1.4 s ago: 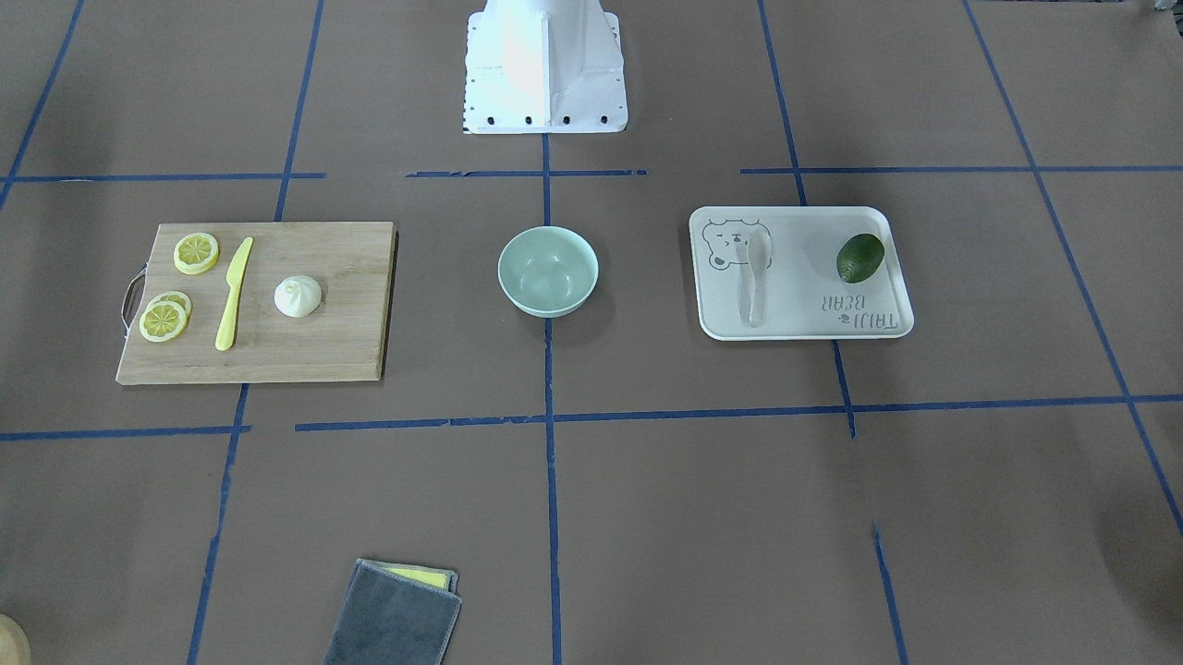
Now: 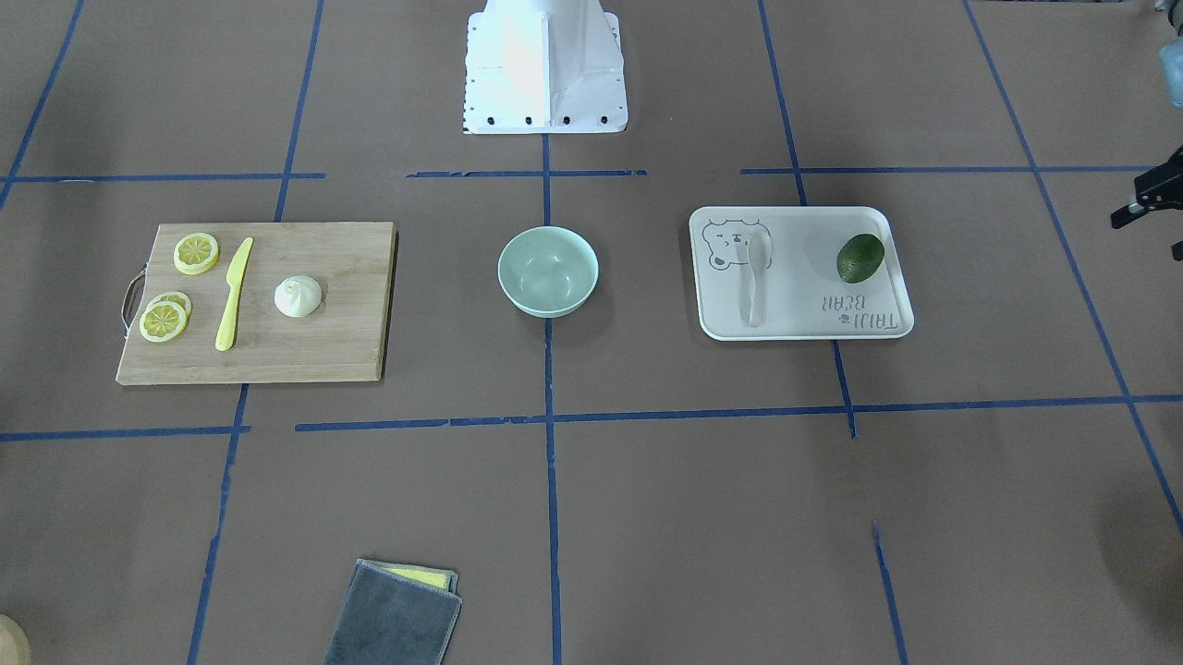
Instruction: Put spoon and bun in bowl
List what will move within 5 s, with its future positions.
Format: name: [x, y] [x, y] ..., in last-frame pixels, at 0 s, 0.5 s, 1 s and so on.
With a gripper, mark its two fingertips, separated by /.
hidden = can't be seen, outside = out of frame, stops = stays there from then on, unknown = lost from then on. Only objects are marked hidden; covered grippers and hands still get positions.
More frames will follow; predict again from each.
white spoon: [752, 277] [752, 277] [752, 277] [752, 277] [752, 277] [739, 277] [712, 278] [628, 282] [577, 287] [563, 291] [559, 291]
robot's left gripper: [1171, 253]/[1114, 223] [962, 267]/[907, 239] [833, 276]/[777, 256] [787, 284]/[734, 270] [777, 287]/[740, 279] [761, 286]/[749, 283] [716, 281]/[705, 278] [618, 284]/[606, 283] [576, 278]/[564, 278] [575, 279]/[559, 278] [589, 285]/[558, 280]

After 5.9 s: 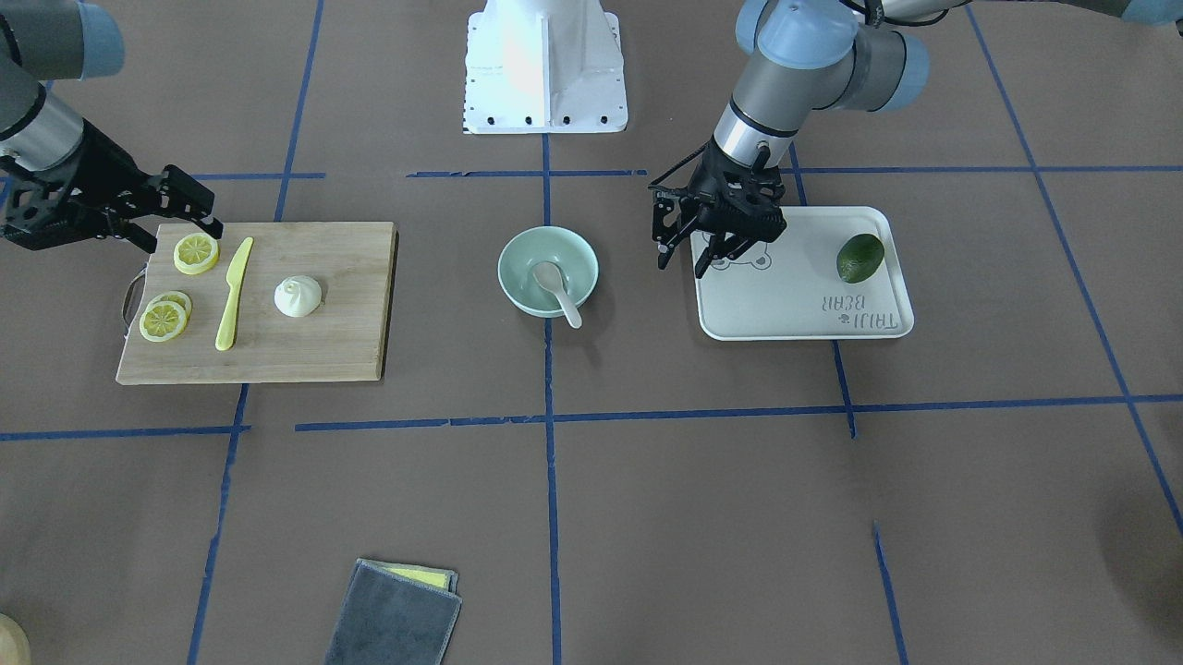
white round bun: [298, 296] [298, 296] [298, 296] [298, 296] [299, 296] [305, 294] [417, 272] [501, 258] [519, 261] [537, 264] [545, 266]
robot's left gripper: [695, 275]/[663, 266] [704, 274]/[668, 265] [708, 275]/[669, 265] [710, 275]/[672, 265] [711, 274]/[671, 265] [710, 271]/[671, 261] [755, 260]/[714, 250] [831, 253]/[785, 239] [841, 257]/[793, 242] [850, 258]/[802, 244] [943, 252]/[893, 236]
robot's right gripper: [218, 234]/[157, 247] [297, 262]/[235, 274] [326, 279]/[266, 288] [330, 287]/[274, 295] [323, 292]/[286, 297] [322, 290]/[300, 293] [407, 273]/[387, 275] [542, 254]/[521, 255] [565, 255]/[539, 256] [571, 247]/[516, 248] [433, 244]/[377, 244]

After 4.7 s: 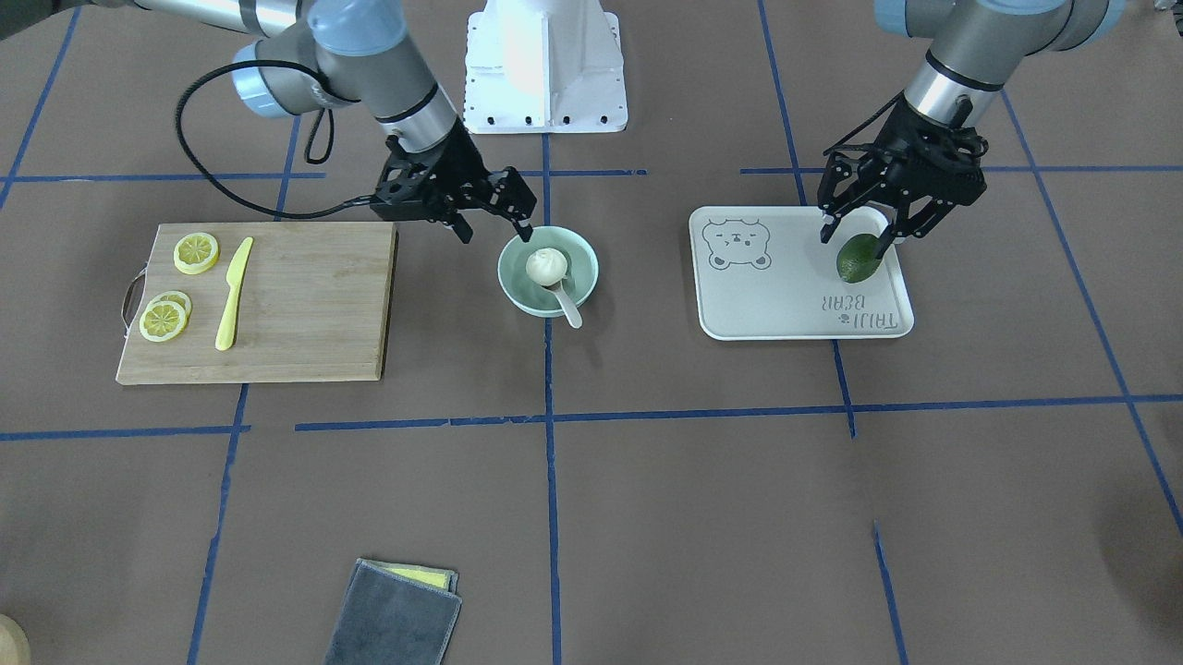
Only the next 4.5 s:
robot's left gripper: [875, 256]/[827, 241] [1014, 245]/[964, 224] outside/[1148, 218] outside outside outside outside outside outside outside
robot's right gripper: [527, 240]/[472, 242] [327, 258]/[268, 260] [74, 237]/[9, 249] outside outside outside outside outside stops

